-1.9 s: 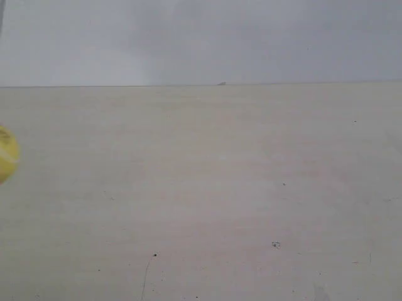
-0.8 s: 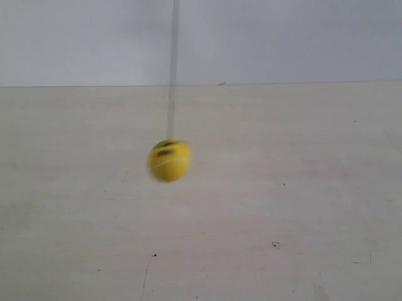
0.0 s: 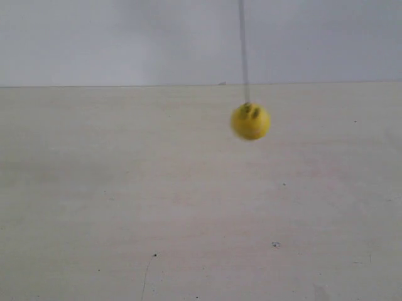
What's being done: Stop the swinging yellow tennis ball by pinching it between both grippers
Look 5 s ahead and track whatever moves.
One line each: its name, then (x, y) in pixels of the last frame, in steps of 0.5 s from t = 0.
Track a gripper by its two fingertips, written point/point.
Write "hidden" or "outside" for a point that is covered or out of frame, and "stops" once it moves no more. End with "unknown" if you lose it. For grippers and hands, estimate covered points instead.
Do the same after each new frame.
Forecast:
yellow tennis ball: (251, 122) (298, 26) hidden (309, 17) (141, 174) (280, 128) (157, 73) (241, 127) (186, 135) (212, 114) (229, 115)
robot's left gripper: outside outside outside (34, 70)/(37, 72) (90, 117)/(92, 120) (105, 134)/(107, 137) (99, 121)/(101, 123) (108, 147)/(109, 149) (112, 146)/(113, 148) (114, 149)/(115, 152) (116, 150)/(117, 152)
robot's right gripper: outside outside outside (333, 75)/(333, 75) (318, 105)/(318, 105) (313, 106)/(313, 106) (308, 109)/(308, 109) (284, 144)/(284, 144) (273, 140)/(273, 140) (266, 143)/(266, 143) (263, 140)/(263, 140)

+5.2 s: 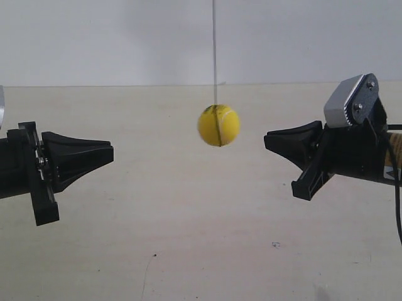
yellow tennis ball: (219, 125) (160, 131) (230, 133) (165, 138) (216, 138) (173, 137) (171, 132) (187, 125) (196, 125) (188, 152) (183, 154)
robot's left gripper: (116, 150)/(117, 152) (119, 154)/(120, 156) (122, 152)/(123, 154) (122, 153)/(123, 155) (124, 155)/(125, 157) (136, 154)/(137, 157) (141, 141)/(142, 144) (145, 148)/(146, 150) (147, 149)/(147, 151) (147, 144)/(148, 147) (159, 149)/(160, 152)
robot's right gripper: (263, 140)/(263, 140) (261, 138)/(261, 138) (263, 126)/(263, 126) (259, 118)/(259, 118) (243, 135)/(243, 135) (237, 138)/(237, 138) (233, 142)/(233, 142) (211, 152)/(211, 152) (210, 140)/(210, 140) stops

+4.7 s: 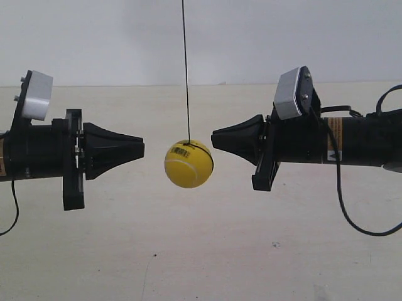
yellow tennis ball: (188, 164) (180, 148) (183, 145) (186, 143) (186, 149) (187, 154) (188, 151) (187, 154) (187, 157) stops
robot's left gripper: (148, 147)/(148, 149) (162, 150)/(163, 153) (162, 150)/(163, 153) (162, 152)/(163, 155) (165, 152)/(166, 155) (169, 155)/(169, 158) (169, 155)/(169, 158) (169, 155)/(169, 158) (169, 156)/(169, 158) (171, 163)/(172, 165) (171, 163)/(172, 165)
robot's right gripper: (210, 141)/(210, 141) (210, 144)/(210, 144) (210, 145)/(210, 145) (209, 150)/(209, 150) stops

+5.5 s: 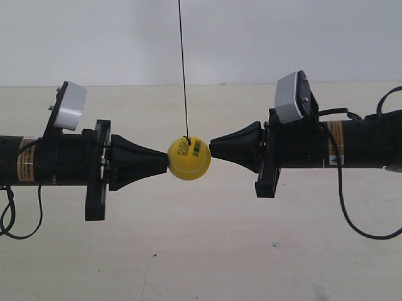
yellow tennis ball: (189, 158) (190, 156) (188, 159) (183, 163) (183, 164) (183, 165) (190, 160) (197, 157) (187, 170) (207, 152) (223, 145)
robot's left gripper: (171, 163)/(172, 165) (171, 163)/(172, 165) (169, 162)/(169, 165) (158, 151)/(159, 153) (92, 12)/(94, 16) outside outside outside outside stops
robot's right gripper: (208, 150)/(208, 150) (209, 151)/(209, 151) (211, 152)/(211, 152) (222, 141)/(222, 141) (252, 40)/(252, 40) outside outside outside outside outside outside

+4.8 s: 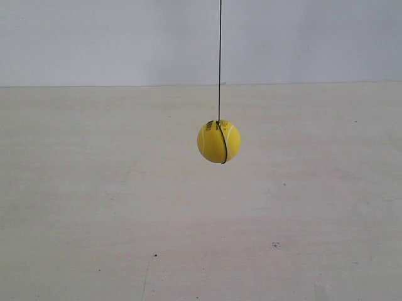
yellow tennis ball: (219, 142) (229, 150) (231, 142) (232, 145) (226, 147) (227, 144) (234, 146) (225, 151) (231, 150) (226, 163) (230, 158)

